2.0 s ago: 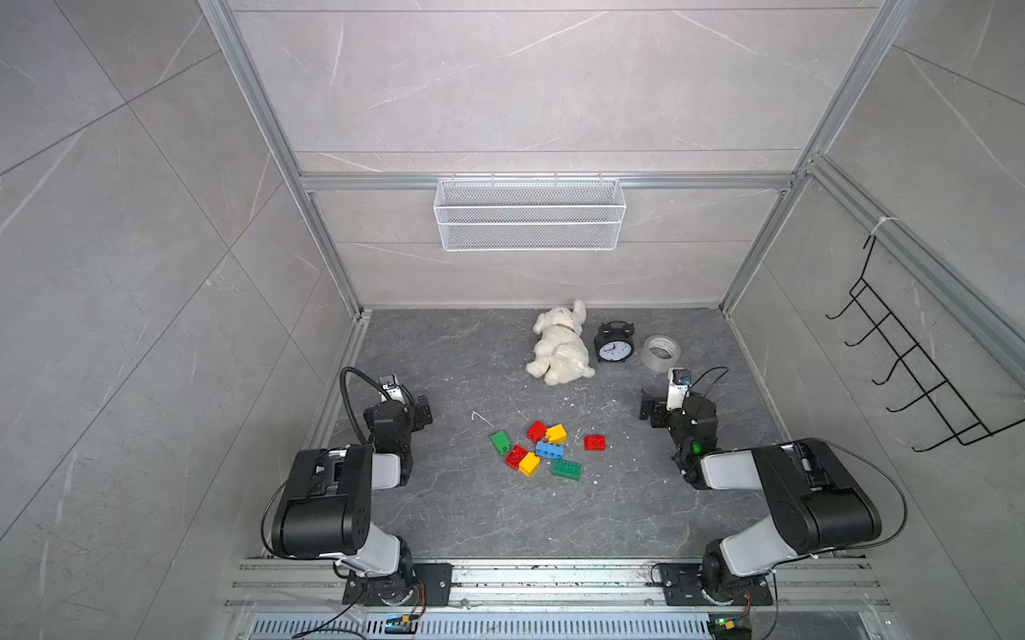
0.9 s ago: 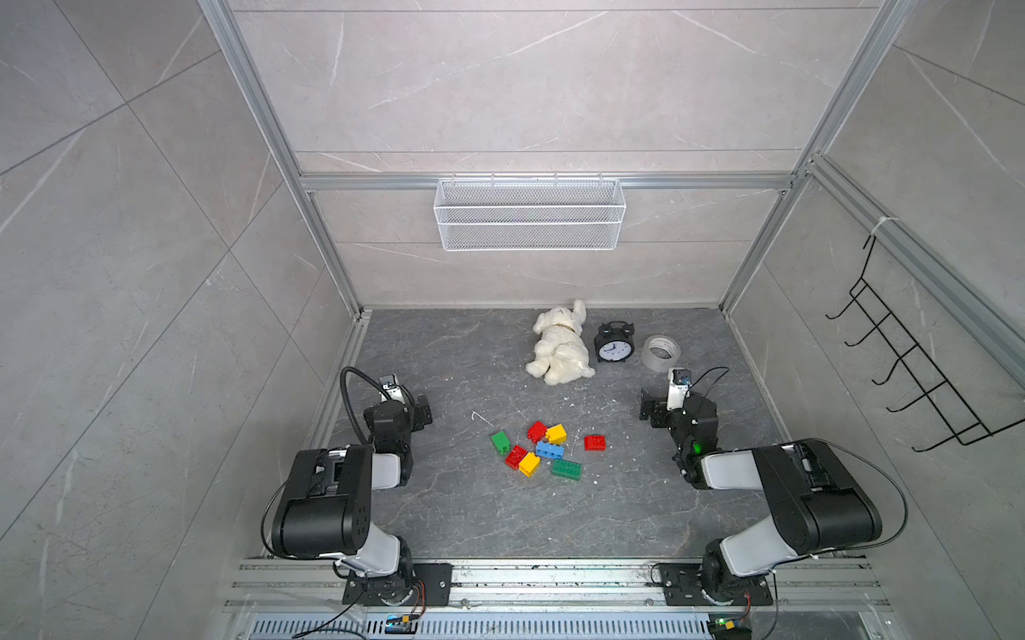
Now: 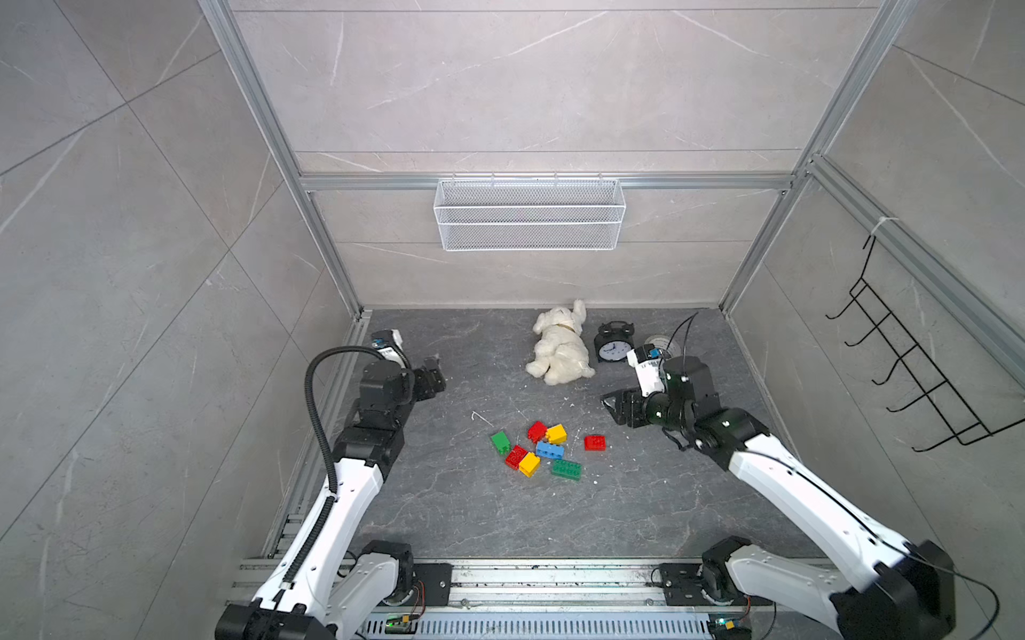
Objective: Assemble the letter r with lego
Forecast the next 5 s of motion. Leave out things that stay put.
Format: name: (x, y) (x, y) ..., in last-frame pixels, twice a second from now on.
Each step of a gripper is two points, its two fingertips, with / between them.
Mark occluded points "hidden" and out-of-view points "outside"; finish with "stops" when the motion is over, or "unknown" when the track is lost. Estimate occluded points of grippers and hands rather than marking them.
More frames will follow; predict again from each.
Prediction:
yellow lego brick: (556, 434) (556, 434) (556, 434) (556, 434) (556, 434) hidden hidden hidden hidden (554, 392) (549, 398)
robot's left gripper: (401, 366)/(438, 357) (435, 356)/(473, 357) (419, 355)/(460, 356) (457, 387)/(458, 387) (466, 403)/(467, 403) (470, 417)/(485, 415) (470, 418)/(492, 415) (472, 418)/(495, 415) (482, 399)/(505, 402) (512, 405)/(531, 429) (535, 405)/(550, 432)
robot's right gripper: (601, 398)/(624, 394) (628, 380)/(649, 372) (627, 373)/(639, 368) (579, 424)/(580, 424) (557, 444)/(558, 444) (542, 426)/(550, 423) (546, 431)/(565, 424) (547, 437)/(564, 430) (549, 423)/(564, 418) (547, 393)/(559, 389) (540, 400)/(550, 396)

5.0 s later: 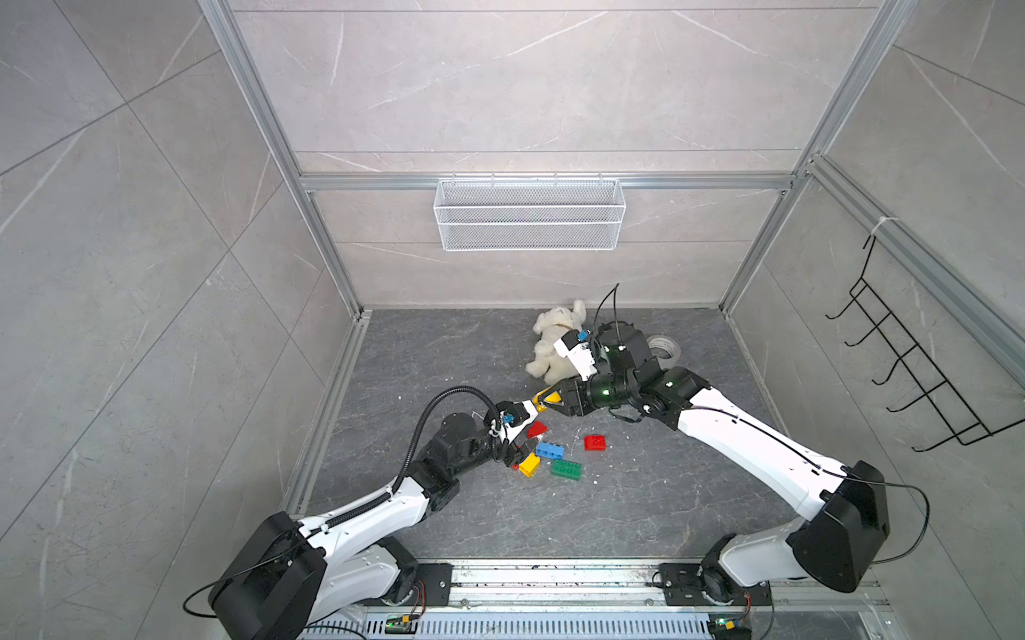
yellow lego brick: (549, 398) (549, 403) (548, 405) hidden hidden hidden (505, 418) (508, 418) hidden hidden (508, 416)
robot's left gripper: (535, 405)/(550, 432) (537, 399)/(552, 423) (541, 401)/(550, 416) (528, 394)/(538, 406) (498, 381)/(510, 388) (501, 397)/(512, 401) (503, 412)/(514, 415) (489, 411)/(524, 419) (449, 385)/(489, 389) (439, 392)/(479, 394) (435, 393)/(470, 392)
robot's right gripper: (540, 400)/(550, 396) (538, 405)/(548, 401) (537, 408)/(546, 404) (545, 402)/(559, 395) (560, 413)/(577, 409) (559, 431)/(576, 427) (540, 453)/(557, 446) (529, 468)/(546, 459) (498, 455)/(515, 442) (494, 453)/(510, 440) (504, 446)/(514, 438)

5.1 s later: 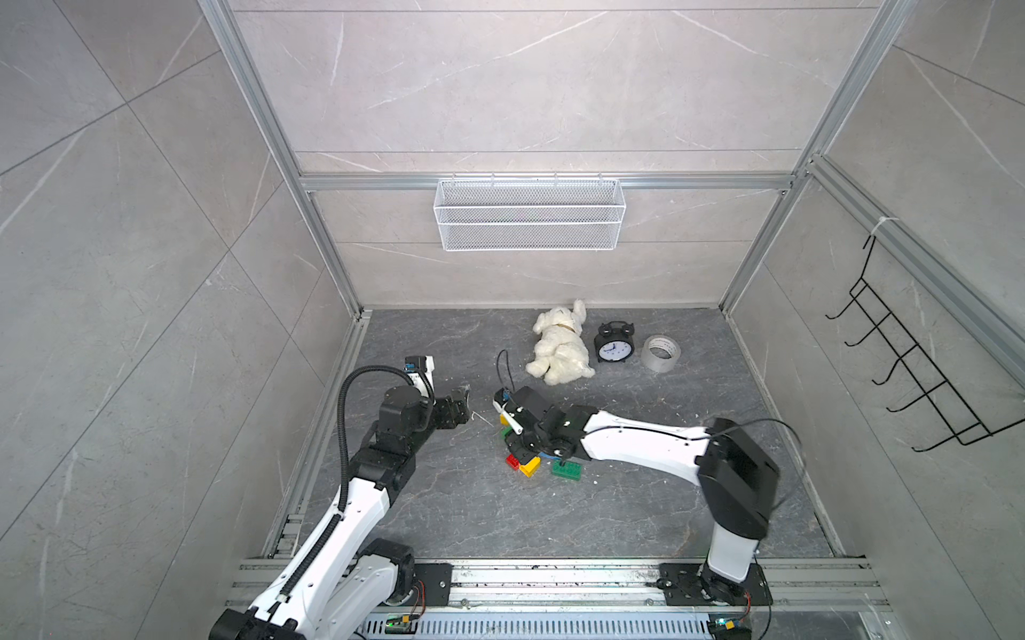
small green lego brick: (509, 435) (520, 414) (526, 408) (529, 406) (531, 395) (535, 377) (540, 371) (548, 376) stops
robot's left gripper: (434, 390)/(469, 388) (490, 367)/(503, 367) (517, 392)/(527, 392) (524, 401)/(530, 401) (530, 396)/(535, 396) (532, 372)/(537, 373) (537, 371)/(541, 373) (545, 376)/(549, 378) stops
robot's right gripper: (508, 443)/(518, 434) (522, 424)/(530, 412) (525, 415)/(533, 402) (526, 408)/(535, 396) (532, 415)/(551, 393) (531, 387)/(544, 375) (542, 375)/(552, 367) (543, 376)/(549, 371) (546, 378)/(551, 373) (548, 383)/(555, 376) (548, 397)/(556, 389)

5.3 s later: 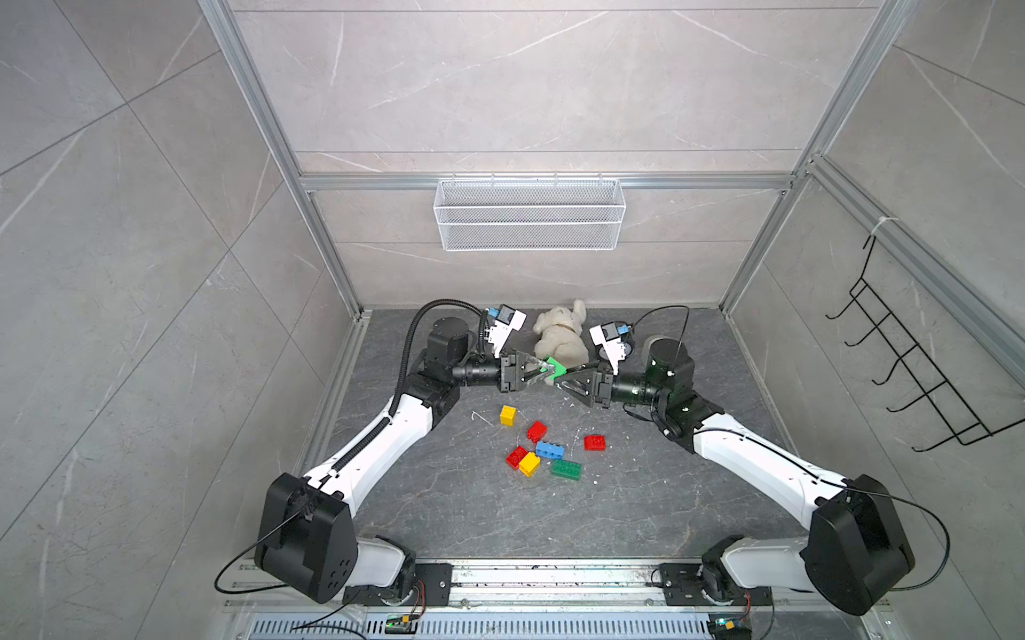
small green lego brick: (554, 371) (554, 370) (554, 368) (568, 380) (599, 406) (625, 448) (625, 465) (620, 464) (614, 461) (609, 458) hidden
robot's left gripper: (550, 368)/(555, 371) (551, 369)/(555, 372) (552, 367)/(555, 369) (533, 365)/(552, 371) (464, 353)/(502, 361) (470, 359)/(507, 365) (477, 364)/(512, 370) (481, 363)/(516, 369) (479, 367)/(514, 373) stops
robot's right gripper: (555, 381)/(560, 374) (554, 376)/(556, 371) (556, 374)/(557, 371) (561, 386)/(564, 383) (606, 407)/(617, 406) (633, 455)/(646, 454) (622, 467)/(634, 464) (616, 466)/(628, 463) (608, 461)/(623, 456) (599, 451)/(619, 445) (597, 456)/(616, 450)

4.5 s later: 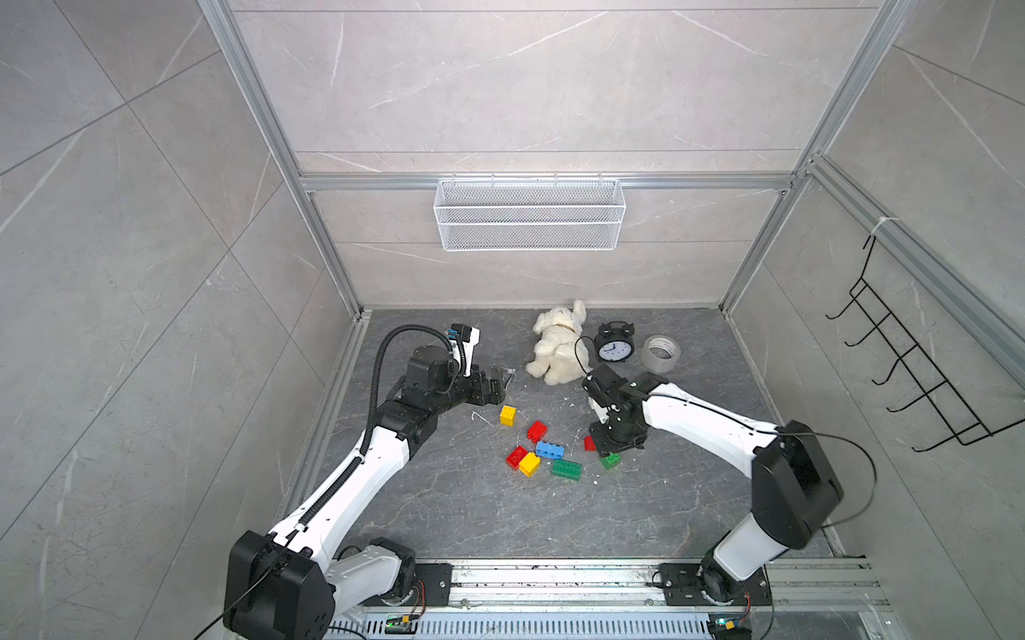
small green lego brick: (609, 458) hidden hidden hidden hidden hidden (529, 406) (497, 402) hidden hidden hidden
robot's left gripper: (480, 368)/(515, 374) (475, 371)/(509, 376) (475, 372)/(509, 376) (473, 372)/(508, 376) (473, 373)/(507, 377) (472, 375)/(503, 378) (449, 400)/(474, 390) (449, 415)/(471, 400) (454, 420)/(474, 405) stops
robot's right gripper: (599, 451)/(619, 445) (597, 456)/(616, 450) (599, 457)/(615, 451) (600, 458)/(613, 453) (600, 461)/(614, 455) (593, 451)/(604, 446) (516, 406)/(525, 397) (494, 404)/(500, 394) (500, 408)/(505, 398) stops

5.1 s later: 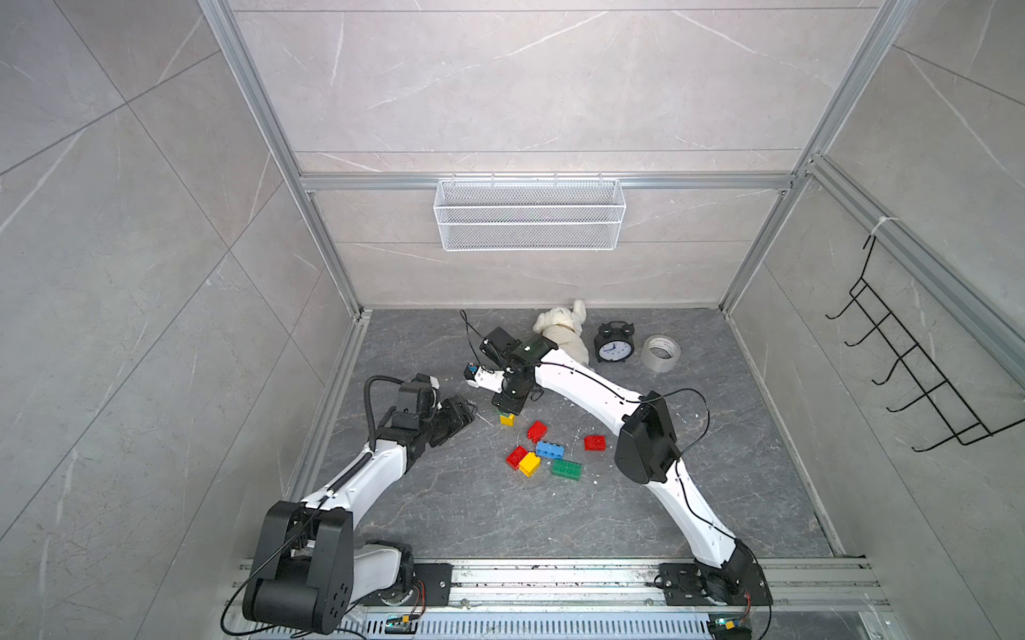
robot's right gripper: (503, 410)/(508, 400) (507, 411)/(511, 400) (506, 410)/(510, 399) (508, 410)/(513, 400) (507, 411)/(512, 400) (505, 411)/(509, 400) (507, 410)/(511, 400) (506, 412)/(510, 401) (506, 412)/(511, 402) (506, 413)/(511, 403) (505, 436)/(514, 417)

